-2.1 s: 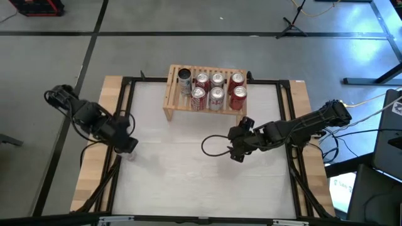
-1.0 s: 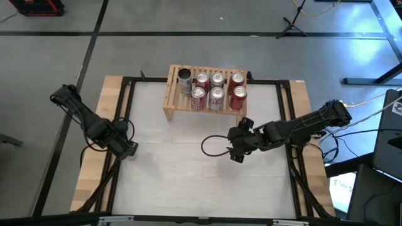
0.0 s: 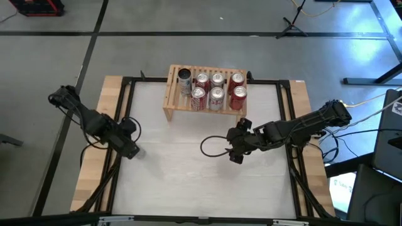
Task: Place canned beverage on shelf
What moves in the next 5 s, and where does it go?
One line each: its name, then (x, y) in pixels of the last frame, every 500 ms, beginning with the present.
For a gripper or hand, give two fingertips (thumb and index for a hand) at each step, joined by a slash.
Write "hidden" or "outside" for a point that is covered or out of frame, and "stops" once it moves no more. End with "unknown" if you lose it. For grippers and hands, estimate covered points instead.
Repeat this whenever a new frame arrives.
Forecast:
silver can with black lid: (136, 149) (156, 129) (173, 110) (179, 97) (181, 95) (176, 96) (175, 96) (177, 97) (173, 111) (171, 134) hidden
human hand: outside outside outside outside outside outside outside outside (9, 55)/(17, 55) (28, 111)/(29, 117) outside
robot's left gripper: (126, 142)/(133, 148) (146, 119)/(151, 128) (162, 97)/(166, 107) (169, 86)/(173, 95) (171, 83)/(175, 92) (161, 86)/(164, 95) (164, 86)/(167, 95) (167, 86)/(171, 95) (163, 93)/(165, 103) (164, 127)/(165, 138) (171, 133)/(173, 143)

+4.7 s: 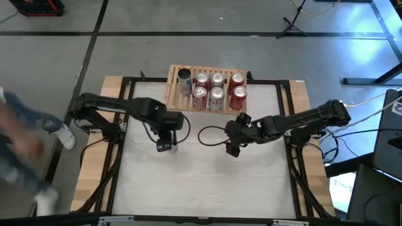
silver can with black lid: (171, 143) hidden hidden (175, 143) (175, 143) (175, 143) (175, 143) (175, 144) (176, 134) (177, 102) (180, 99)
robot's left gripper: (167, 131)/(169, 141) (173, 134)/(175, 144) (173, 134)/(176, 145) (172, 131)/(174, 144) (167, 127)/(168, 139) (169, 132)/(170, 144) (174, 134)/(175, 147) (176, 139)/(177, 150) (175, 125)/(175, 136) (176, 93)/(178, 103) (183, 90)/(185, 99)

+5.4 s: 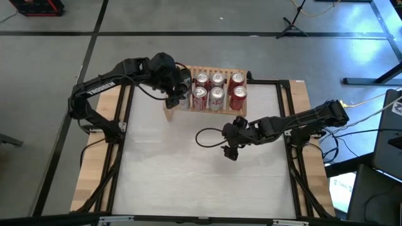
robot's left gripper: (183, 88)/(185, 97) (183, 85)/(186, 95) (184, 83)/(187, 95) (179, 69)/(183, 82) (162, 97)/(162, 111) (154, 110)/(154, 115) (157, 119)/(156, 123) (159, 126)/(159, 130) (156, 129)/(155, 132) stops
robot's right gripper: (221, 146)/(227, 131) (221, 146)/(227, 131) (221, 147)/(227, 131) (221, 147)/(227, 132) (226, 142)/(230, 130) (243, 127)/(243, 126) (259, 136)/(259, 134) (268, 137)/(267, 135) (264, 141)/(263, 139) (255, 145)/(254, 143) (256, 148)/(255, 146)

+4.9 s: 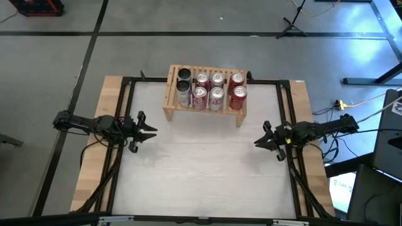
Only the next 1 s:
robot's right gripper: (255, 145)/(254, 144) (272, 167)/(270, 166) (278, 172)/(276, 170)

